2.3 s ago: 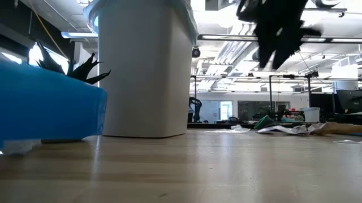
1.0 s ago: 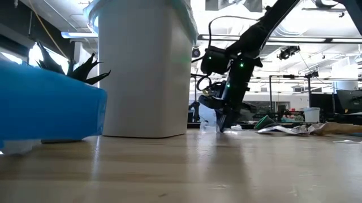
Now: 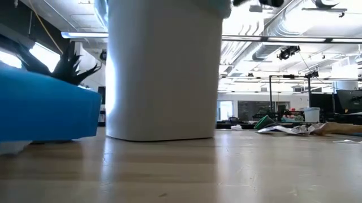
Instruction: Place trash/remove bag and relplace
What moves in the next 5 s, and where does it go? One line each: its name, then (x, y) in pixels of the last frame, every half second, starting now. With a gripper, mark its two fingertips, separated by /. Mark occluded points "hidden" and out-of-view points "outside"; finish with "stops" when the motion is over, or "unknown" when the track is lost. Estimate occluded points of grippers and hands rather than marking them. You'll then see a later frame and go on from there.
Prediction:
white trash bin with blue liner: (163, 59) (167, 59) (168, 59) (169, 59) (170, 59) (170, 59) (171, 59) (162, 61) (152, 62) stops
robot's left gripper: outside outside outside outside outside outside (128, 5)/(128, 5) (124, 5)/(124, 5) (115, 9)/(115, 9) (107, 2)/(107, 2) outside
robot's right gripper: (235, 9)/(235, 9) outside outside outside outside outside (245, 2)/(251, 7) (217, 51)/(224, 52) (212, 61)/(219, 60) (226, 49)/(233, 49) (271, 35)/(278, 36)

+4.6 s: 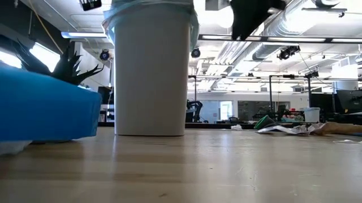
brown paper wrapper: (336, 129) (336, 129) (336, 129) (336, 129) (336, 129) (336, 129) (335, 129) (335, 130) (311, 96) (287, 63) (273, 43)
robot's right gripper: (233, 42)/(239, 42) (288, 47)/(295, 46) (336, 93)/(346, 88) (331, 93)/(341, 92) (324, 94)/(335, 95) (305, 121)/(316, 121) (300, 119)/(311, 119) (313, 134)/(325, 134) (317, 129)/(318, 129) (296, 90)/(296, 90) (241, 1)/(241, 1)

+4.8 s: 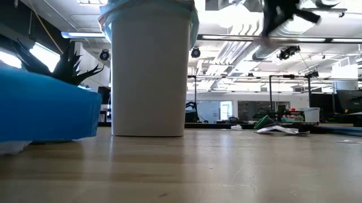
robot's right gripper: (263, 44)/(263, 44) outside outside outside outside outside outside outside outside (265, 11)/(280, 18) (221, 40)/(235, 47)

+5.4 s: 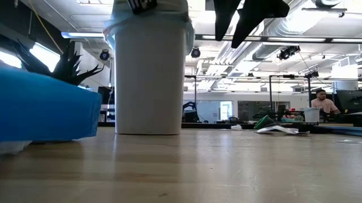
small crumpled white paper: (236, 127) (236, 127) (236, 127) (236, 127) (236, 127) (236, 127) (236, 127) (234, 112) (229, 86) hidden hidden
robot's left gripper: outside (145, 1)/(145, 1) outside outside outside outside outside outside outside stops
robot's right gripper: (220, 42)/(234, 48) (230, 43)/(244, 49) (313, 30)/(329, 33) (313, 83)/(335, 83) (261, 95)/(274, 97) (251, 104)/(260, 106) (229, 121)/(241, 123) (238, 130)/(241, 130) (237, 108)/(237, 108) (216, 35)/(216, 35) outside

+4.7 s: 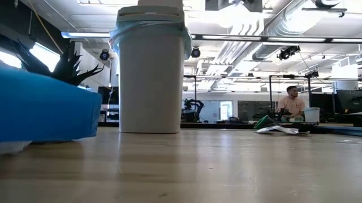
robot's right gripper: outside outside outside/(166, 5) (167, 1)/(176, 10) outside (270, 52)/(283, 52) (312, 95)/(332, 91) (316, 108)/(338, 114) (303, 118)/(321, 126) (295, 129)/(311, 138) (289, 129)/(303, 138)

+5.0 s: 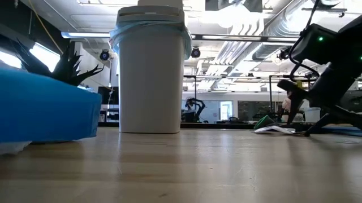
silvery white wrapper: (278, 130) (270, 130) (268, 129) (248, 121) (250, 99) hidden hidden hidden (192, 7) (244, 106) (258, 131)
robot's right gripper: (289, 129)/(303, 138) (282, 131)/(293, 139) (293, 139)/(293, 139) (273, 116)/(273, 116) (267, 75)/(267, 75) (258, 17)/(258, 17) outside outside outside outside outside

